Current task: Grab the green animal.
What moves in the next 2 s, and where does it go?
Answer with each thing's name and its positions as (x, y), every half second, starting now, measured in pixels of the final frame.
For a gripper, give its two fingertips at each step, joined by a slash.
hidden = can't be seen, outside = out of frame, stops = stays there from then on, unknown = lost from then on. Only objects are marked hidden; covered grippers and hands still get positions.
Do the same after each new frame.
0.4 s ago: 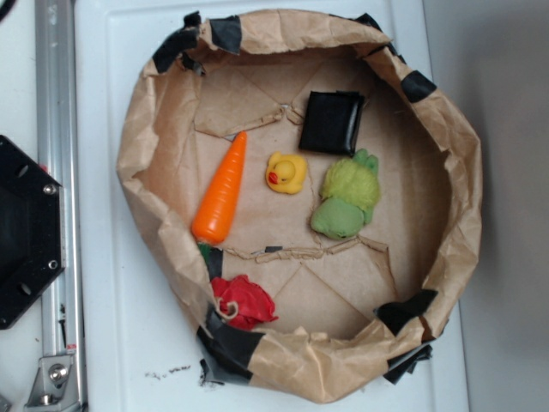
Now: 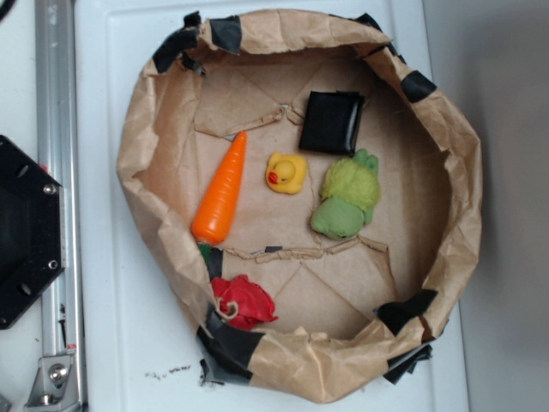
black robot gripper: outside (115, 128)/(151, 270) (211, 167)/(221, 240) (307, 205)/(291, 210) (365, 228)/(333, 192)

